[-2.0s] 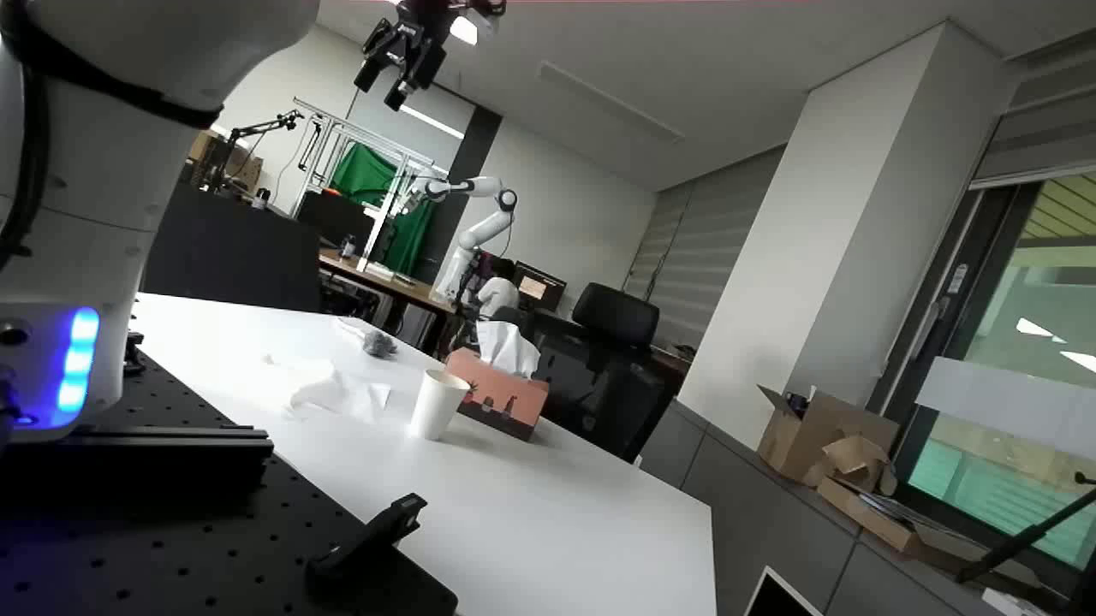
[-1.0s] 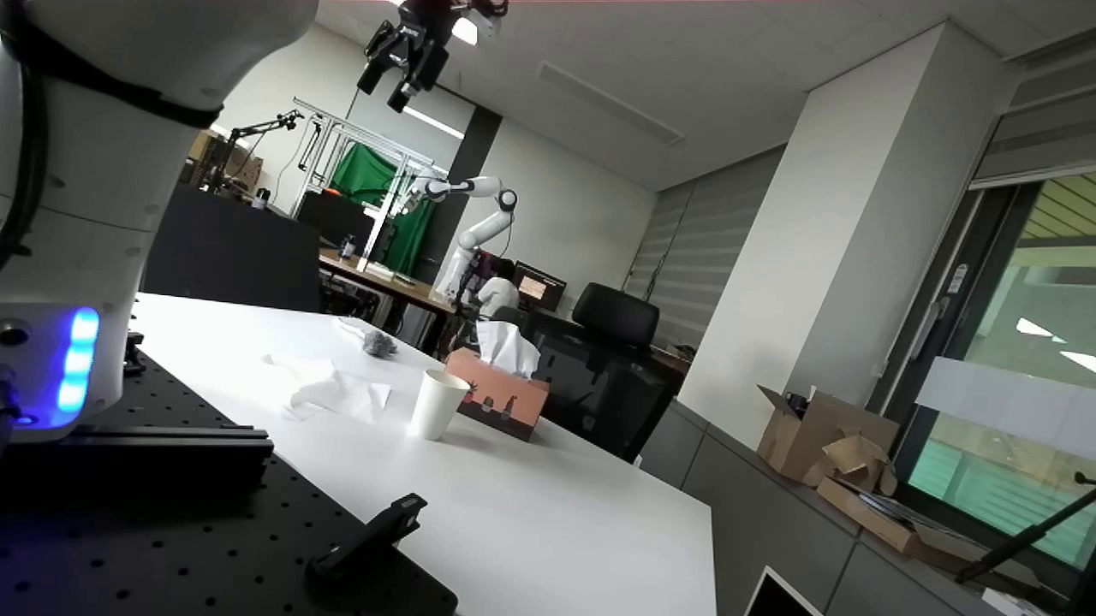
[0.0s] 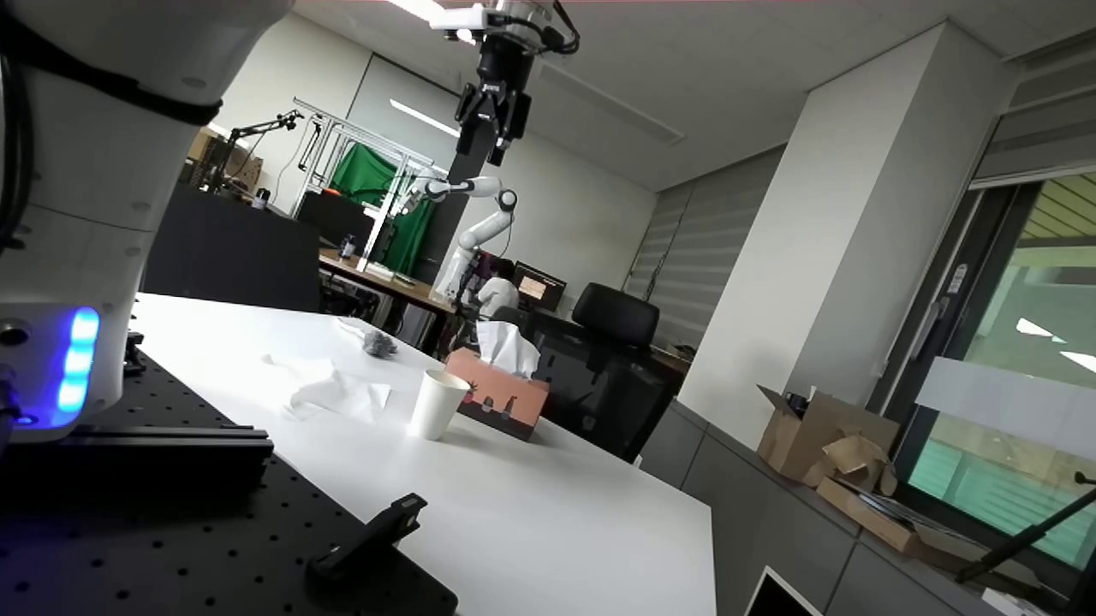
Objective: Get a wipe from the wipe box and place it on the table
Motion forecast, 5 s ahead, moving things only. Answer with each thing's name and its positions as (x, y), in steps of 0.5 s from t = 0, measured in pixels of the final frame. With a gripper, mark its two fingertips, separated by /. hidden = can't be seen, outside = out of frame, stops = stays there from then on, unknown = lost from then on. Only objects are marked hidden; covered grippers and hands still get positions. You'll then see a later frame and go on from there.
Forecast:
gripper: (494, 162)/(465, 153) (494, 161)/(465, 151) (505, 183)/(475, 173) (543, 245)/(514, 233) (572, 260)/(547, 248) (571, 260)/(546, 247) (567, 268)/(542, 256) (553, 288)/(529, 275) (541, 299)/(519, 286) (533, 315)/(514, 301) (524, 332)/(505, 319)

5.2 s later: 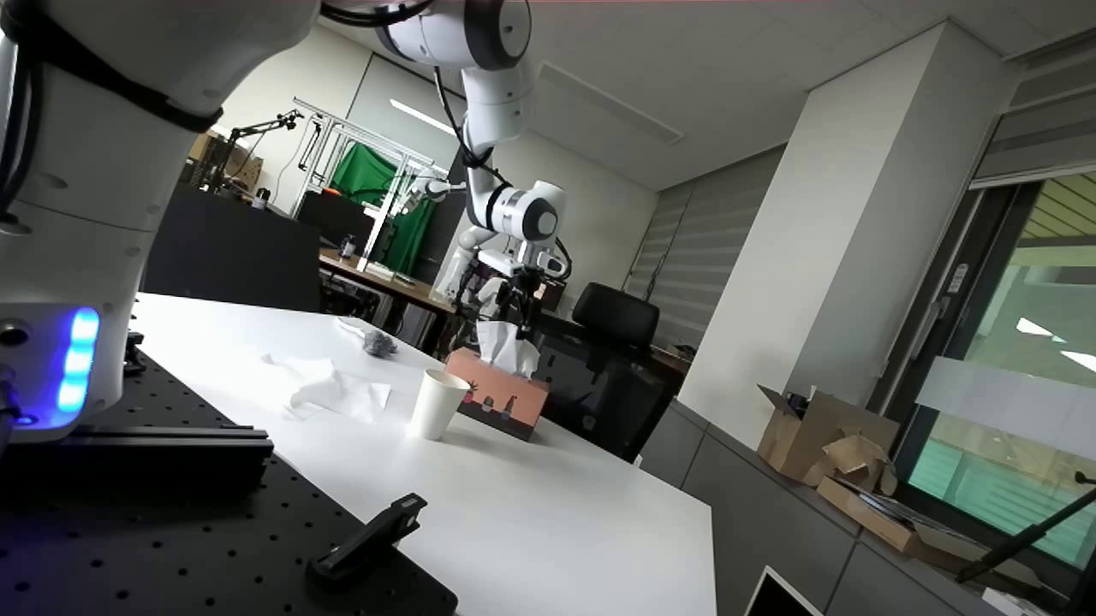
white wipe: (507, 349) (507, 349) (509, 348) (516, 332) (505, 299) (467, 278) (432, 275) (425, 277) (389, 290) (348, 304) (337, 318)
gripper: (521, 337)/(502, 324) (516, 340)/(506, 333) (505, 328)/(505, 328) (521, 299)/(521, 299) (523, 254)/(523, 254) (484, 232)/(484, 231) (449, 224)/(448, 223) (449, 225)/(449, 224) (418, 233)/(418, 232) (359, 249)/(359, 249) (364, 261)/(363, 261)

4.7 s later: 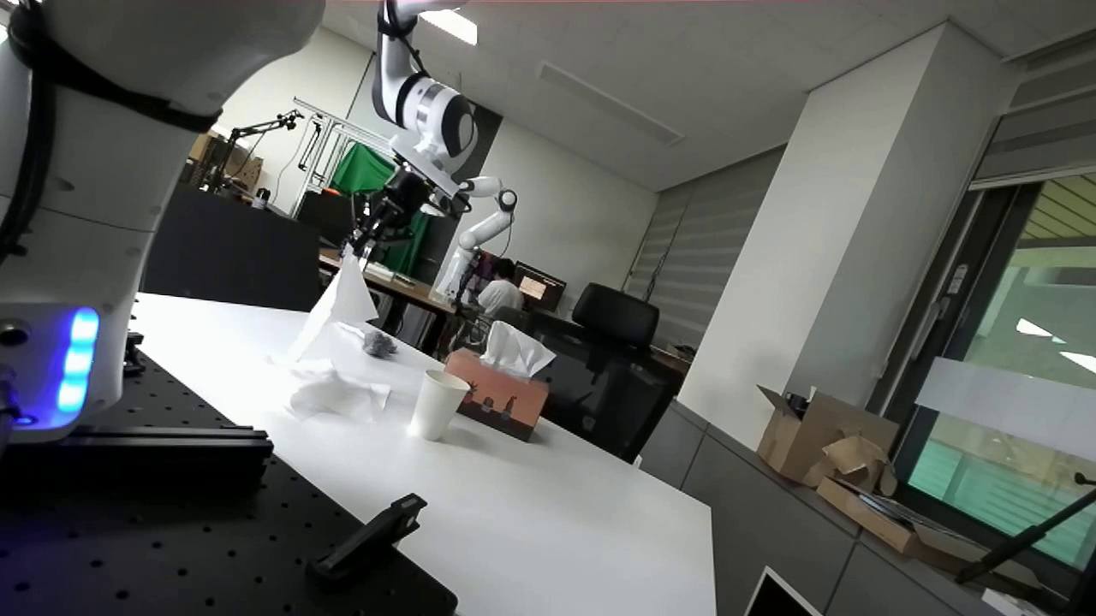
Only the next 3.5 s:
white wipe: (337, 308) (337, 327) (377, 333) (415, 337) (392, 340) (327, 362) (326, 376) (325, 383)
gripper: (356, 251)/(355, 251) (374, 271)/(374, 271) (401, 287)/(401, 287) (438, 276)/(437, 276) (383, 280)/(383, 280) (347, 290)/(334, 291) (354, 292)/(314, 290) (373, 282)/(325, 266)

